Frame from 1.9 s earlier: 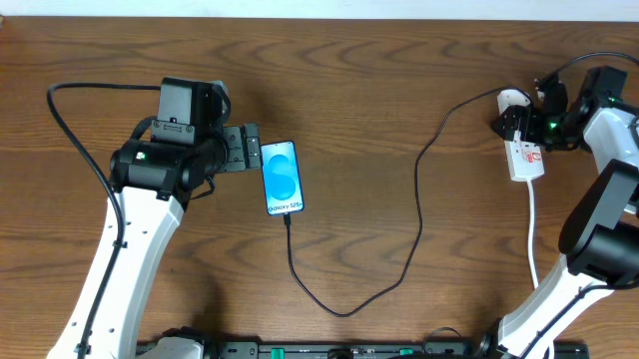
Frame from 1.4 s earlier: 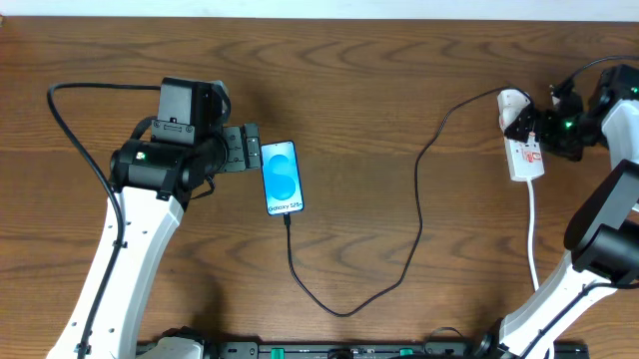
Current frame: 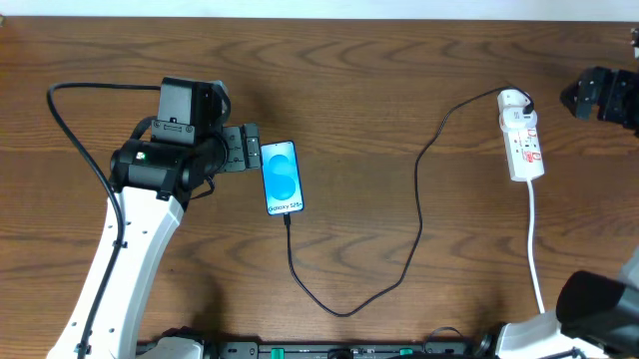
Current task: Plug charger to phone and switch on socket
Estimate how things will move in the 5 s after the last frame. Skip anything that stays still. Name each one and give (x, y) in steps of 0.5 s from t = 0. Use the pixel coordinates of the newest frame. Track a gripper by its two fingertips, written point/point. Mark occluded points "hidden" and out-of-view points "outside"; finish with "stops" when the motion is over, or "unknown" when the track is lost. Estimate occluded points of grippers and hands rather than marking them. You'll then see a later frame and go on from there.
robot's left gripper: (208, 142)/(258, 140) (208, 142)/(258, 140) (208, 142)/(258, 140) (208, 142)/(258, 140) (208, 142)/(258, 140) (208, 142)/(258, 140) (200, 128)/(252, 128) (202, 147)/(251, 153) (179, 184)/(228, 189) (171, 197)/(220, 200) (171, 201)/(222, 206)
robot's right gripper: (566, 97)/(624, 111) (570, 110)/(631, 125) stops

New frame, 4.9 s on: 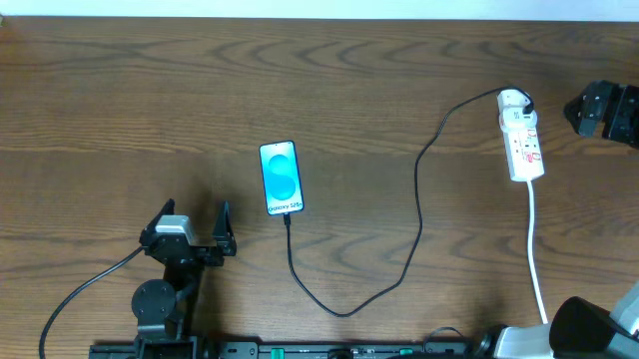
robot's right gripper: (570, 110)/(631, 126) (570, 110)/(631, 126) (570, 110)/(631, 126) (570, 110)/(631, 126) (570, 110)/(631, 126) (570, 111)/(631, 126) (561, 111)/(622, 124) (520, 115)/(585, 115) (500, 190)/(561, 190) (486, 249)/(547, 248) (476, 271)/(535, 269)

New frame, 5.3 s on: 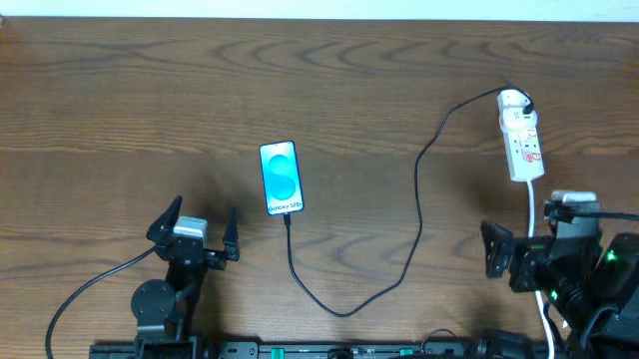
robot's right gripper: (486, 227)/(548, 223) (488, 188)/(553, 176) (477, 195)/(540, 182) (469, 205)/(529, 194) (470, 201)/(530, 195) (472, 204)/(529, 205) stops

